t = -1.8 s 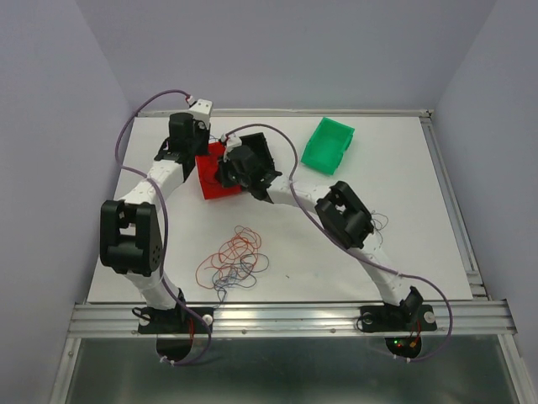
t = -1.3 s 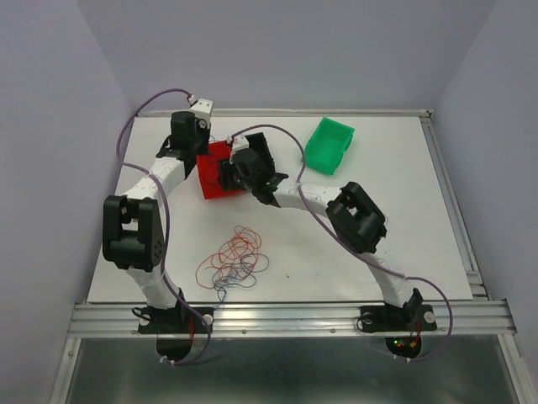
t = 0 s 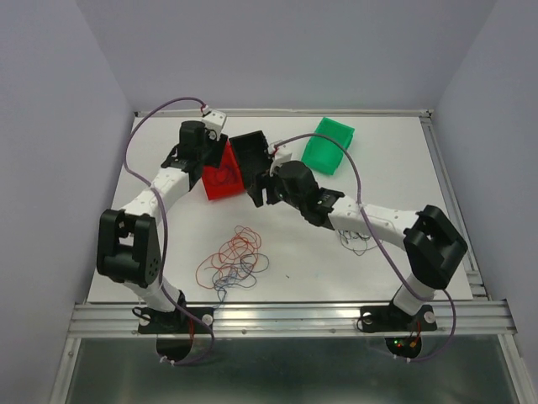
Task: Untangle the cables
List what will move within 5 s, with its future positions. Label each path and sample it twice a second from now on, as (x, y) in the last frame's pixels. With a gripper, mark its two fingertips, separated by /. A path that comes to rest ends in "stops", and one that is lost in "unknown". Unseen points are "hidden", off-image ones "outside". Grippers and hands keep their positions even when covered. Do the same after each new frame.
orange cable: (242, 245) (242, 245) (242, 245) (242, 245) (243, 243) (251, 221) (255, 189) (260, 155) (284, 137) (314, 129) (294, 135)
robot's left gripper: (200, 148)/(218, 154) (208, 158)/(224, 167) (208, 158)/(225, 168) (208, 158)/(224, 167) (208, 158)/(224, 167) (222, 160)/(236, 173) (228, 165)/(243, 185) (231, 163)/(246, 183) (206, 156)/(227, 167) (204, 156)/(225, 166) (202, 153)/(224, 164)
robot's right gripper: (248, 190)/(267, 181) (252, 229)/(265, 219) (249, 236)/(260, 225) (247, 228)/(260, 217) (251, 234)/(251, 234) (254, 207)/(254, 207) (268, 175)/(268, 175) (274, 141)/(274, 141) (312, 118)/(312, 118) (333, 126)/(333, 126) (331, 123)/(331, 123)

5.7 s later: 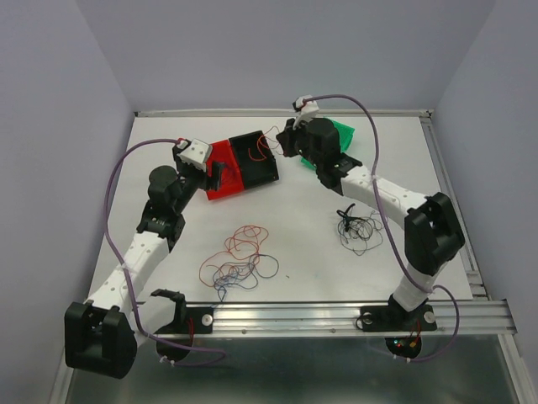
orange cable: (266, 144) (258, 155) (254, 163) stops
orange cable: (235, 251) (235, 251) (235, 251) (235, 251) (235, 251) (236, 252) (237, 253) (248, 232) (259, 219) (262, 203) (264, 182)
orange cable: (241, 256) (241, 256) (241, 256) (241, 256) (241, 256) (243, 256) (245, 255) (260, 235) (287, 251) (279, 257) (272, 255)
blue cable: (240, 274) (240, 274) (240, 274) (240, 274) (240, 274) (242, 273) (245, 271) (265, 243) (279, 251) (272, 247) (268, 253)
robot's left gripper: (201, 152)/(223, 163) (200, 152)/(223, 162) (200, 152)/(223, 162) (201, 152)/(223, 163) (205, 157)/(227, 168) (203, 156)/(225, 168) (202, 157)/(224, 168) (207, 156)/(229, 169) (223, 164)/(240, 183) (240, 177)/(251, 200) (276, 203)/(281, 221)
robot's right gripper: (280, 134)/(280, 134) (264, 148)/(264, 148) (255, 150)/(257, 149) (253, 146)/(260, 143) (252, 216)/(262, 196) (249, 250)/(256, 228) (255, 236)/(255, 236) (264, 199)/(264, 199) (280, 173)/(280, 173) (280, 158)/(280, 158) (281, 132)/(281, 132)

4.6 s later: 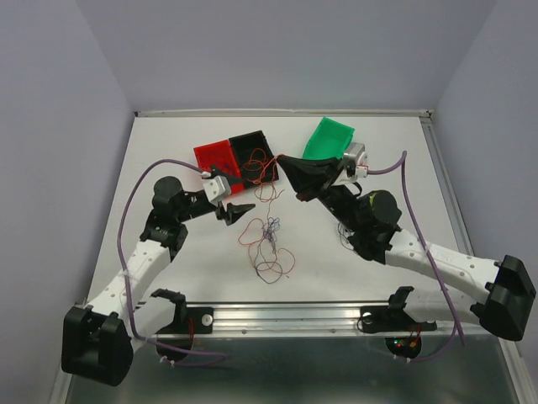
orange cable: (262, 199) (264, 178) (284, 109) (298, 103) (307, 109) (260, 115) (247, 101) (248, 129) (250, 137) (251, 146) (253, 154)
orange cable: (276, 257) (271, 254) (261, 247) stops
blue cable: (270, 245) (268, 255) (256, 253) (250, 257) stops
robot's left gripper: (245, 180)/(255, 204) (279, 204)/(283, 221) (282, 207)/(286, 223) (253, 171)/(264, 183) (234, 166)/(247, 178) (218, 157)/(236, 170) (211, 159)/(230, 169) (207, 159)/(226, 167) (208, 156)/(226, 164) (223, 162)/(233, 167) (225, 164)/(233, 167)
robot's right gripper: (279, 155)/(279, 155) (282, 126)/(282, 126) (326, 38)/(326, 38) (339, 43)/(339, 43) (331, 51)/(331, 51) (282, 53)/(282, 53) (256, 52)/(256, 52) (260, 81)/(260, 81) (269, 118)/(269, 118) (265, 135)/(265, 135) (264, 132)/(264, 132)

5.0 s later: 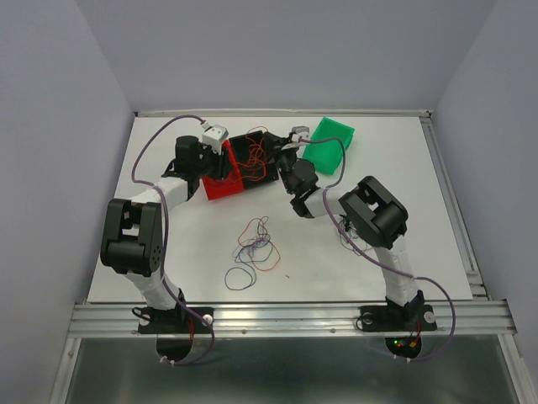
robot's left gripper: (225, 164)/(233, 167) (230, 168)/(230, 168) (245, 148)/(245, 148) (248, 138)/(248, 138) (248, 146)/(248, 146) (245, 149)/(245, 149) (240, 152)/(247, 154) (234, 140)/(244, 144) stops
robot's right gripper: (264, 132)/(264, 132) (263, 134)/(263, 134) (259, 143)/(259, 143) (251, 150)/(251, 150) (254, 158)/(254, 158) (255, 156)/(256, 155) (263, 152)/(266, 152) (268, 151)/(273, 150) (264, 152)/(272, 150) (263, 159)/(268, 158) (270, 156)/(272, 156)

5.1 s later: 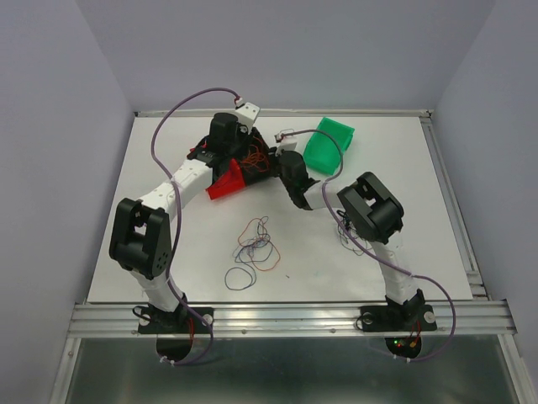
orange cable: (261, 245) (261, 245) (261, 245) (261, 246) (259, 240) (252, 218) (242, 210) (242, 210) (240, 207) (241, 205) (253, 205)
blue cable: (250, 256) (250, 256) (250, 256) (250, 256) (249, 248) (248, 225) (244, 222) stops
robot's left gripper: (234, 140)/(245, 145) (243, 152)/(253, 159) (259, 189)/(269, 201) (262, 212)/(268, 222) (264, 226)/(264, 226) (255, 176)/(255, 176) (248, 178)/(248, 178) (246, 178)/(246, 178) (246, 174)/(246, 174) (244, 174)/(244, 174) (235, 170)/(235, 170)
robot's right gripper: (271, 156)/(274, 155) (277, 158)/(287, 157) (285, 151)/(299, 150) (298, 153)/(314, 153) (303, 158)/(319, 159) (285, 181)/(300, 174) (266, 219)/(274, 208) (258, 234)/(263, 222) (233, 231)/(239, 215) (232, 221)/(241, 207) (238, 219)/(238, 219)

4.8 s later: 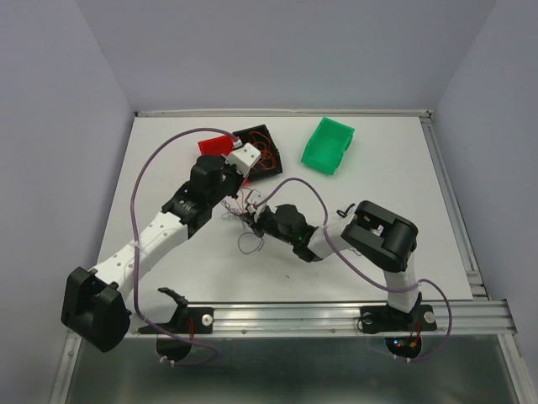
orange cable: (244, 203) (270, 210) (296, 218) (296, 200) (277, 167) (258, 134) (253, 127) (253, 136) (246, 135) (247, 137) (264, 142)
robot's left gripper: (241, 172)/(241, 172) (227, 176)/(227, 176) (219, 171)/(219, 171) (222, 166)/(222, 166) (221, 167)/(221, 167) stops
robot's right gripper: (238, 216)/(238, 216) (243, 225)/(243, 225) (301, 198)/(301, 198) (277, 186)/(277, 186) (263, 119)/(263, 119) (252, 96)/(252, 96) (256, 114)/(256, 114) (249, 122)/(249, 122) (234, 121)/(234, 121) (238, 114)/(238, 114) (265, 113)/(265, 113)

